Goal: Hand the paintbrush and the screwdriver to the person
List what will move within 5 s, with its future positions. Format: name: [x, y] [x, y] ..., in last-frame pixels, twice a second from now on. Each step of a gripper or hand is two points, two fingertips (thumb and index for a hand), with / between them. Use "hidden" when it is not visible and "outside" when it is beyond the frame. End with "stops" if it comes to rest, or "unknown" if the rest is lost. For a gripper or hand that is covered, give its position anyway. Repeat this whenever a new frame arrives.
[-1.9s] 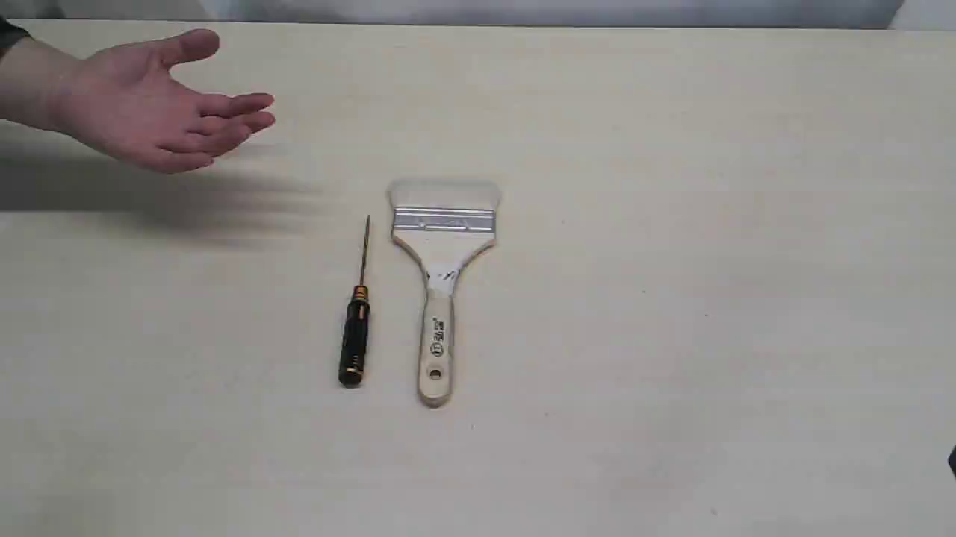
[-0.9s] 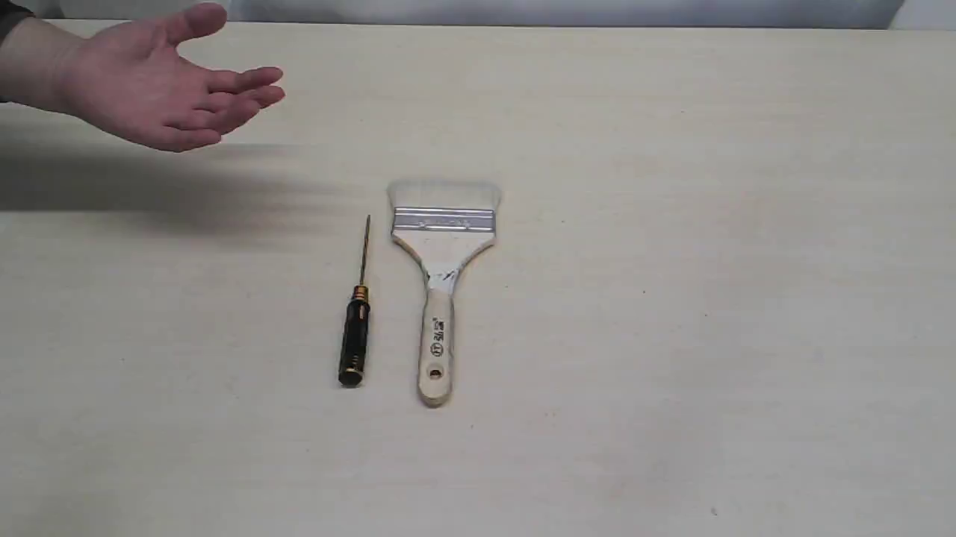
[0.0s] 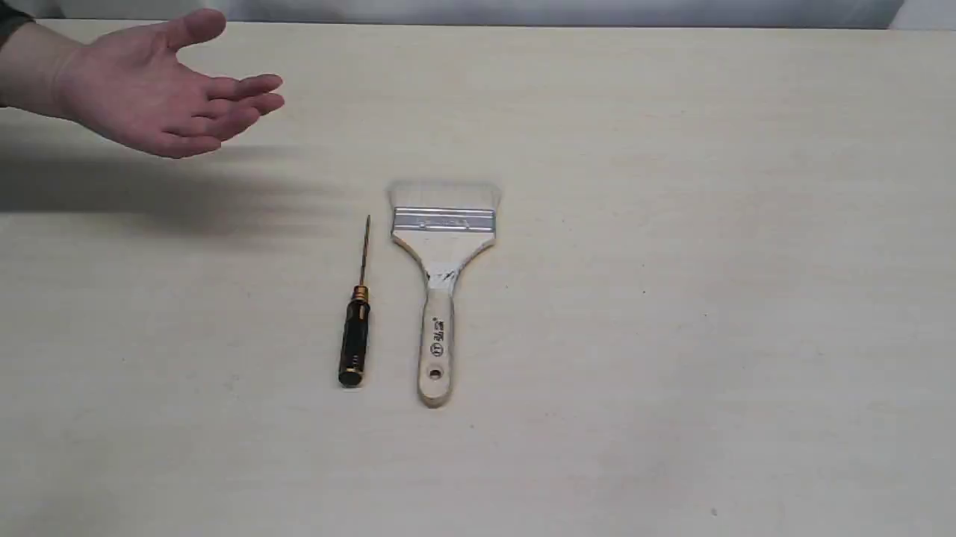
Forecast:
robot's right gripper: outside outside outside outside outside [865, 21]/outside outside outside [391, 191]/[471, 165] [406, 275]/[480, 259] [403, 309]/[471, 291]

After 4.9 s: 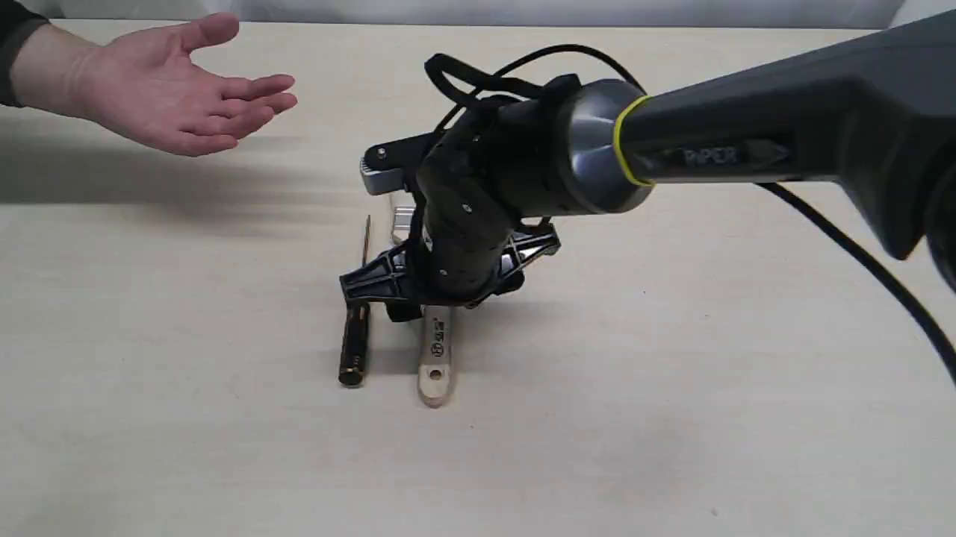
wide paintbrush with wooden handle: [441, 283] [447, 278] [447, 244] [345, 121] hidden hidden hidden hidden hidden hidden hidden
black and gold screwdriver: [358, 307] [358, 307] [358, 307] [358, 307] [358, 307] [358, 307] [358, 307] [358, 307] [354, 308] [355, 221] [256, 109]
person's hand: [236, 24]/[291, 81] [235, 31]/[291, 90] [237, 37]/[291, 97] [235, 35]/[291, 94] outside outside outside outside [251, 12]/[312, 76] [254, 7]/[316, 75] [243, 23]/[303, 92]
robot's right gripper: [403, 306]/[471, 288] [433, 284]/[473, 276] [437, 278]/[476, 267] [339, 98]/[390, 85] [166, 102]/[216, 80] [199, 175]/[272, 134] [290, 133]/[379, 98] [319, 261]/[390, 222] [322, 333]/[379, 303] [379, 281]/[400, 265] [196, 35]/[228, 23]

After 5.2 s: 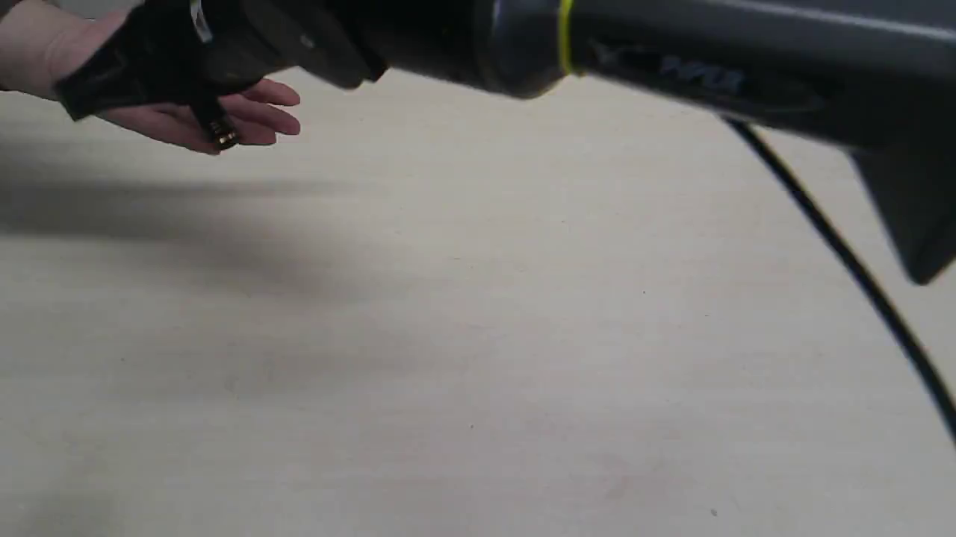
black and gold screwdriver: [185, 75] [166, 142] hidden hidden hidden hidden hidden hidden hidden hidden hidden
person's hand: [239, 30]/[297, 97] [161, 75]/[248, 189] outside outside outside outside outside outside outside outside outside
robot's right gripper: [152, 68]/[181, 55] [177, 81]/[210, 62] outside [619, 85]/[628, 79] outside outside outside outside outside outside outside

